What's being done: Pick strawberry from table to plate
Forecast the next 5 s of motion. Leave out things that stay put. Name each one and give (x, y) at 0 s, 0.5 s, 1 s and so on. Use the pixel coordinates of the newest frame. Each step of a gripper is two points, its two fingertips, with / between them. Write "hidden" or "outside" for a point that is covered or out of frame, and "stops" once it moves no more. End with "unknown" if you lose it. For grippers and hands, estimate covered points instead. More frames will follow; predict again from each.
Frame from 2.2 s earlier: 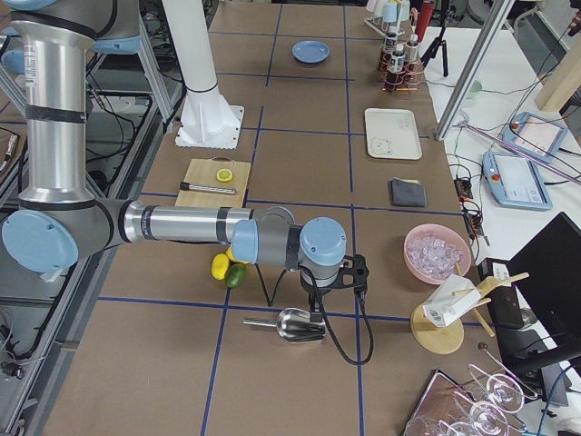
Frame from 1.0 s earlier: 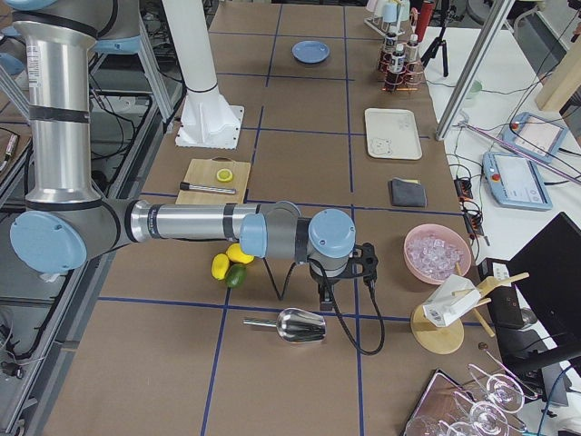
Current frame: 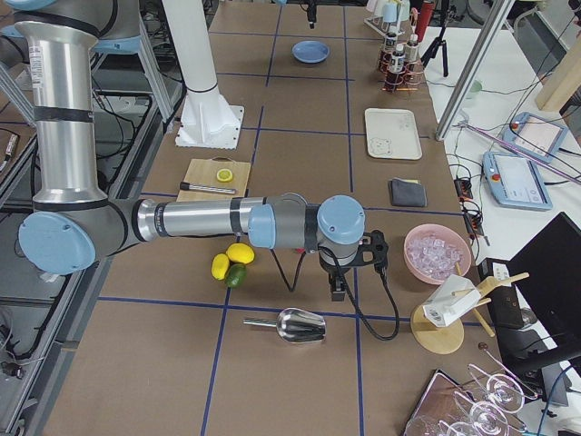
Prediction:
blue plate: (310, 52) (310, 52) (310, 52) (310, 52) (313, 51) (319, 50) (323, 52) (319, 75) (315, 98) (311, 119) (309, 125)
robot's left gripper: (314, 23)/(311, 29) (314, 28)/(312, 34) (316, 35)/(314, 41) (314, 41)/(312, 47) (312, 44)/(311, 46) (307, 42)/(307, 42) (323, 41)/(323, 41) (325, 58)/(325, 58) (316, 91)/(316, 91) (302, 108)/(303, 108) (299, 105)/(304, 109)
robot's right gripper: (333, 258)/(336, 292) (333, 258)/(336, 291) (335, 256)/(338, 289) (338, 254)/(340, 287) (339, 250)/(341, 284) (339, 250)/(340, 284) (337, 250)/(338, 282) (342, 232)/(340, 259) (326, 227)/(325, 252) (319, 221)/(317, 246) (315, 219)/(314, 244)

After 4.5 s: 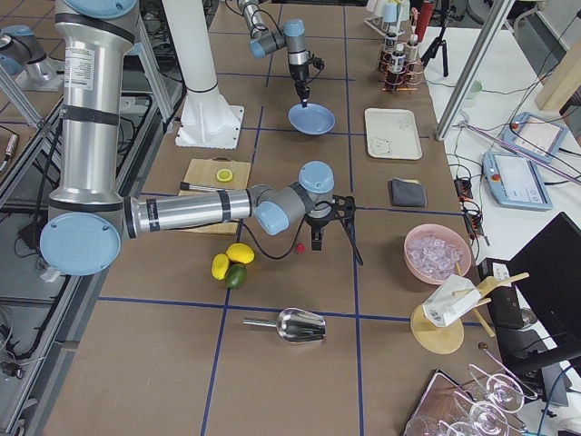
red strawberry: (300, 248) (300, 248) (300, 248) (300, 248) (300, 248) (301, 242) (305, 230) (316, 189) (316, 150) (308, 125) (308, 123)
robot's left gripper: (303, 107)/(303, 108) (299, 106)/(303, 110) (306, 91)/(312, 97) (309, 85)/(314, 90) (310, 83)/(316, 89) (310, 83)/(316, 89) (314, 80)/(320, 86) (319, 67)/(322, 74) (327, 46)/(327, 54) (334, 24)/(332, 34) (337, 16)/(335, 27)
robot's right gripper: (319, 221)/(318, 246) (316, 219)/(315, 244) (307, 225)/(307, 248) (298, 236)/(298, 257) (297, 243)/(297, 259) (298, 247)/(298, 255) (302, 229)/(303, 237) (318, 191)/(318, 199) (314, 145)/(314, 151) (304, 123)/(304, 128) (304, 122)/(305, 127)

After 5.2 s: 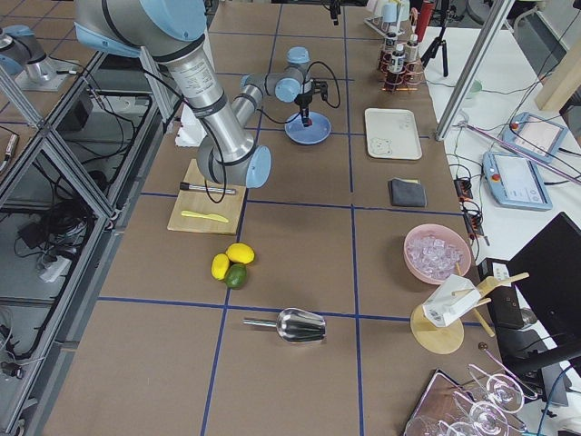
robot's left gripper: (338, 16)/(335, 26) (338, 14)/(336, 25) (339, 14)/(336, 24) (339, 14)/(337, 24) (340, 13)/(337, 23) (340, 6)/(337, 16) outside/(331, 3) outside/(322, 4) outside/(320, 4) stops
robot's right gripper: (306, 122)/(306, 127) (308, 122)/(308, 126) (308, 125)/(308, 129) (307, 126)/(308, 134) (309, 115)/(309, 129) (321, 107)/(322, 122) (341, 145)/(347, 163) (337, 208)/(346, 233) (319, 267)/(325, 299) (318, 285)/(322, 319) (318, 285)/(321, 320)

